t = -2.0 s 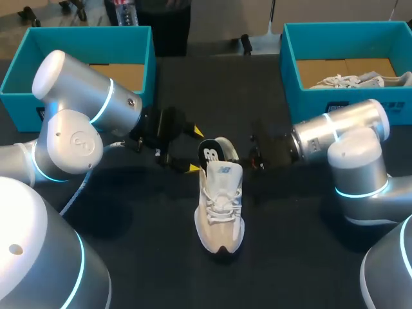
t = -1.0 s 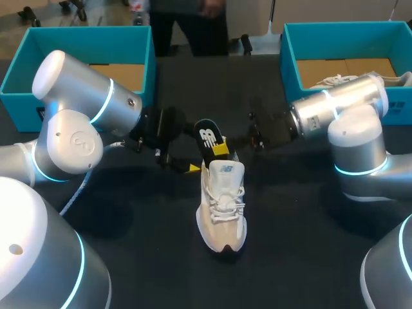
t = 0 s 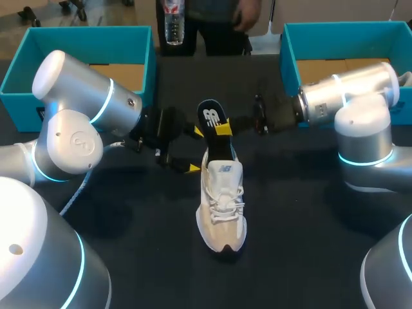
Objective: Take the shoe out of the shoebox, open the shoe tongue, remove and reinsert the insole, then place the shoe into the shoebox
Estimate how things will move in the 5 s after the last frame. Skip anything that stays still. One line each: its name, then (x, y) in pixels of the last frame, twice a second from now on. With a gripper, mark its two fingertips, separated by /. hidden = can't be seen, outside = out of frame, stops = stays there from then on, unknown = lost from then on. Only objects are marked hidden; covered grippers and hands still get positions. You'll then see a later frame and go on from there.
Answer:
black insole with white logo: (219, 158) (220, 151) (221, 146) stops
robot's right gripper: (216, 131)/(216, 131) (219, 123)/(219, 123) (217, 118)/(217, 118) (218, 125)/(218, 120) (222, 135)/(223, 132) (219, 152)/(222, 150) (222, 156)/(226, 154) (220, 159)/(226, 157) (214, 162)/(221, 160) (213, 165)/(218, 164) (217, 159)/(220, 158)

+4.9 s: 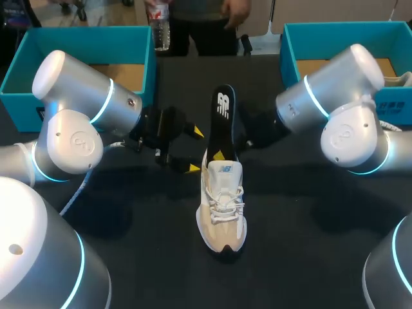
black insole with white logo: (222, 145) (222, 147) (223, 144) (224, 142) (223, 142) (223, 153) (221, 158) (222, 164) (222, 170) (222, 173) (223, 175)
robot's right gripper: (216, 161)/(220, 160) (218, 161)/(219, 160) (221, 153)/(221, 153) (221, 152)/(221, 152) (219, 149)/(219, 148) (219, 164)/(219, 164) (216, 169)/(216, 168) (217, 156)/(218, 154) (217, 168)/(217, 168) (216, 175)/(216, 174) (220, 161)/(220, 160)

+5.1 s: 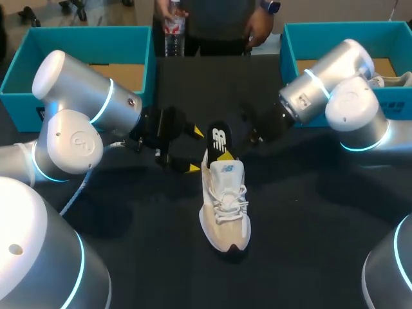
black insole with white logo: (223, 176) (223, 187) (223, 189) (224, 193) stops
robot's left gripper: (200, 140)/(197, 169) (200, 140)/(197, 169) (200, 140)/(197, 169) (200, 140)/(197, 169) (200, 140)/(197, 169) (200, 140)/(197, 169) (200, 140)/(197, 169) (200, 140)/(197, 169) (193, 126)/(185, 155) (172, 110)/(162, 140) (157, 100)/(149, 131)
robot's right gripper: (220, 163)/(220, 163) (218, 178)/(218, 178) (218, 163)/(219, 162) (217, 174)/(217, 174) (214, 169)/(216, 168) (212, 152)/(214, 148) (224, 127)/(227, 124) (238, 132)/(238, 132) (237, 130)/(237, 130) (239, 136)/(239, 136) (232, 146)/(232, 146)

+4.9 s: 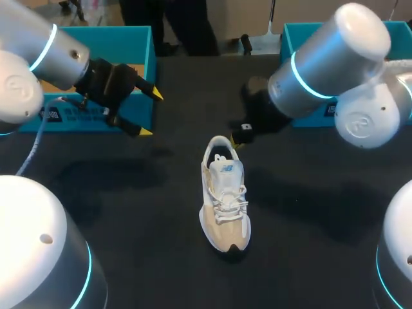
robot's left gripper: (159, 102)/(150, 133) (153, 95)/(145, 127) stops
robot's right gripper: (233, 146)/(233, 146) (230, 151)/(230, 151) (229, 153)/(229, 153) (219, 157)/(219, 157) (224, 170)/(224, 170) (223, 172)/(223, 172) (221, 166)/(221, 166) (221, 173)/(221, 173) (223, 166)/(223, 166) (225, 174)/(225, 174) (212, 178)/(235, 176)

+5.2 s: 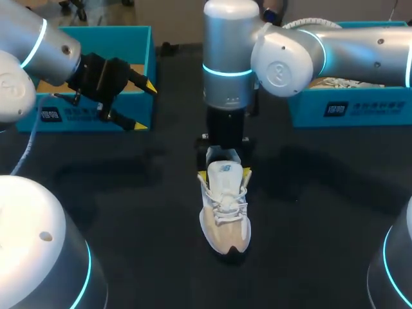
robot's right gripper: (207, 180)/(240, 178) (208, 182)/(243, 180) (211, 176)/(248, 173) (217, 176)/(241, 174) (221, 185)/(233, 184) (223, 178)/(236, 176) (222, 167)/(236, 163) (213, 164)/(241, 144) (218, 154)/(236, 126) (221, 152)/(223, 121) (221, 156)/(221, 136)

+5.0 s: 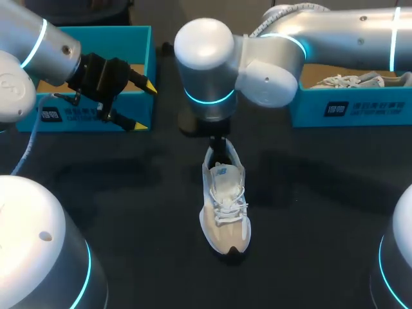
white and beige sneaker: (225, 200) (225, 200) (221, 198) (228, 166) (239, 143) (250, 125) (260, 114) (287, 97) (336, 74) (346, 70) (346, 70)
black insole with white logo: (225, 199) (225, 199) (221, 197) (228, 167) (238, 144) (249, 125) (259, 115) (274, 105) hidden hidden hidden
robot's right gripper: (221, 156)/(221, 136) (223, 159)/(222, 145) (223, 152)/(223, 148) (227, 123)/(227, 120) (243, 82)/(243, 77) (253, 61)/(253, 57) (255, 63)/(255, 58) (277, 49)/(276, 45) (324, 28)/(323, 25) (330, 28)/(329, 24) (335, 26)/(334, 22)

